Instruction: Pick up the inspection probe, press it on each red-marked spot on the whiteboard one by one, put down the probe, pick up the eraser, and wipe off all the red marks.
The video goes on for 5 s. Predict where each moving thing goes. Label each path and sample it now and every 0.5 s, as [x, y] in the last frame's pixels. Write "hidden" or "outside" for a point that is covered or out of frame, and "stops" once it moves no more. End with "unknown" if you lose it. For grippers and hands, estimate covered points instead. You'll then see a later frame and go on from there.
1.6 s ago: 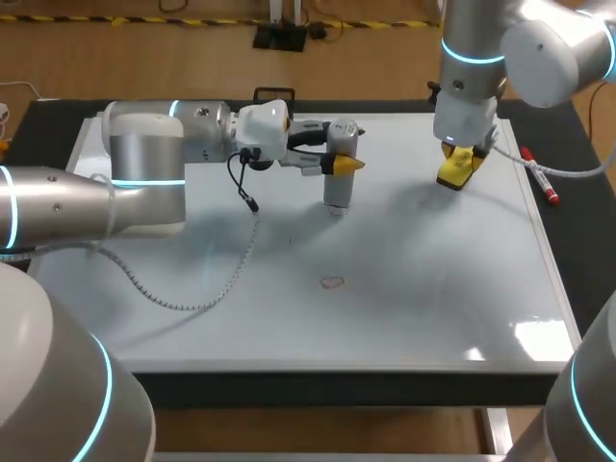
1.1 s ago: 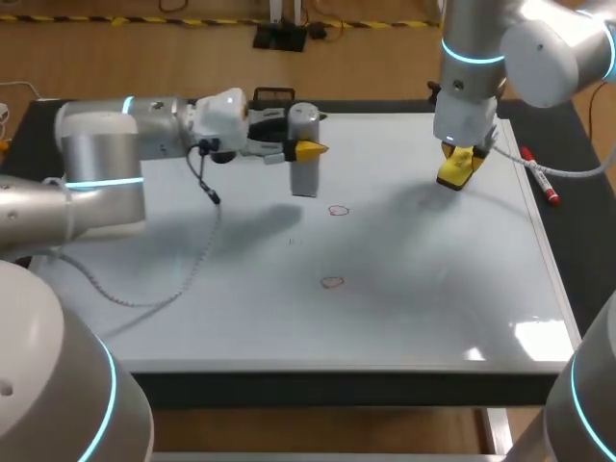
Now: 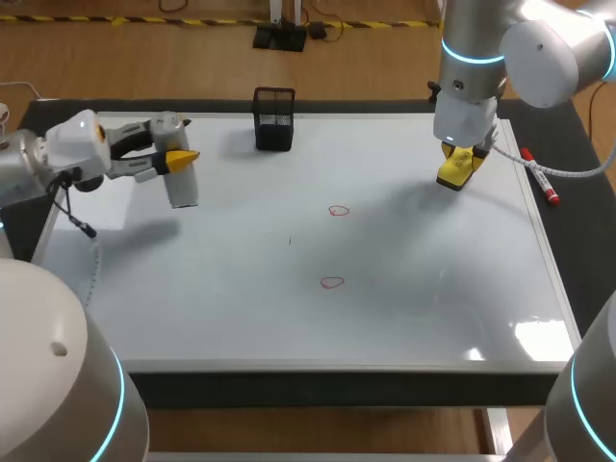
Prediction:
yellow whiteboard eraser: [461, 166] [422, 179] [382, 192] [347, 201] [322, 208] [330, 208] [349, 206] [370, 201] [402, 169] [414, 164] [414, 164]
robot's right gripper: [464, 160] [450, 161] [388, 183] [340, 198] [320, 202] [330, 203] [351, 201] [370, 195] [404, 162] [417, 156] [417, 156]

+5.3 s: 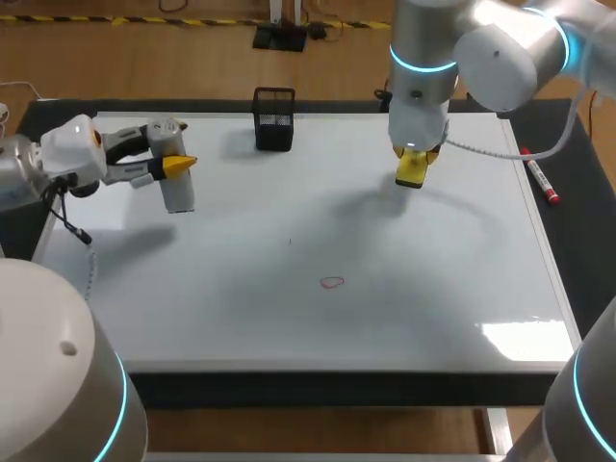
silver cylindrical inspection probe: [171, 166] [208, 198] [252, 232] [299, 253] [326, 252] [336, 246] [336, 247] [336, 247] [336, 247] [326, 234] [270, 229]
robot's left gripper: [182, 141] [216, 178] [265, 218] [317, 233] [348, 234] [354, 229] [354, 229] [354, 231] [354, 232] [344, 217] [288, 209]

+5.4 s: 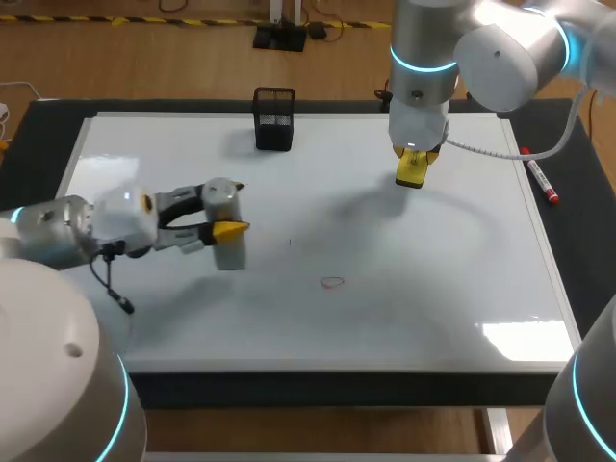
silver cylindrical inspection probe: [225, 224] [177, 223] [159, 226] stops
yellow whiteboard eraser: [414, 164] [414, 164] [414, 164] [399, 173] [353, 207] [322, 238] [304, 260] [306, 271] [316, 278] [337, 277] [352, 273]
robot's left gripper: [238, 203] [185, 201] [165, 204] stops
robot's right gripper: [417, 156] [417, 156] [417, 156] [403, 165] [355, 199] [314, 237] [304, 255] [307, 265] [311, 272] [335, 271] [358, 270]

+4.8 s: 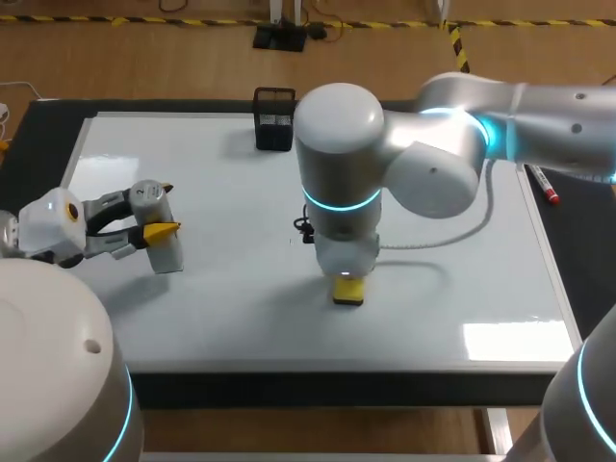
yellow whiteboard eraser: [349, 276] [357, 269] [361, 254] [363, 234] [360, 209] [354, 173] [347, 148] [345, 140] stops
robot's right gripper: [351, 271] [358, 262] [364, 237] [365, 237] [361, 204] [356, 166] [347, 140] [346, 133] [345, 133] [348, 134] [357, 123]

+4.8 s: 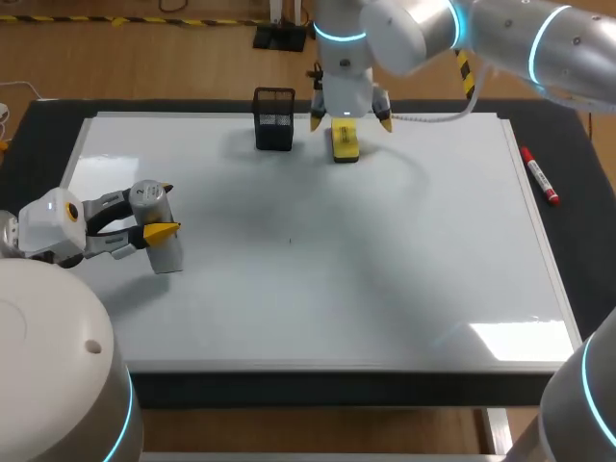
silver cylindrical inspection probe: [157, 227] [157, 227] [157, 227] [157, 227] [157, 227] [173, 197] [207, 141] [232, 105] [247, 86] [262, 67] [269, 63]
robot's left gripper: [165, 204] [165, 204] [165, 204] [165, 204] [165, 204] [180, 178] [218, 117] [252, 58] [265, 31] [276, 33] [277, 37]
robot's right gripper: [353, 130] [364, 114] [371, 93] [385, 80] stops

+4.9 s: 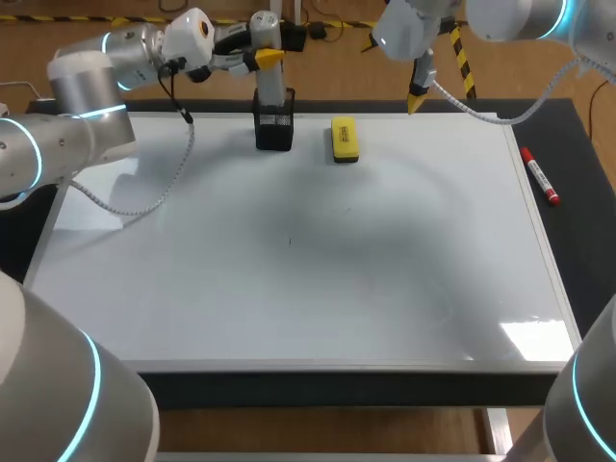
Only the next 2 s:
silver cylindrical inspection probe: [269, 61] [270, 71] [271, 82] [272, 92] [272, 96]
robot's left gripper: [277, 36] [278, 46] [280, 59] [281, 71] [283, 75]

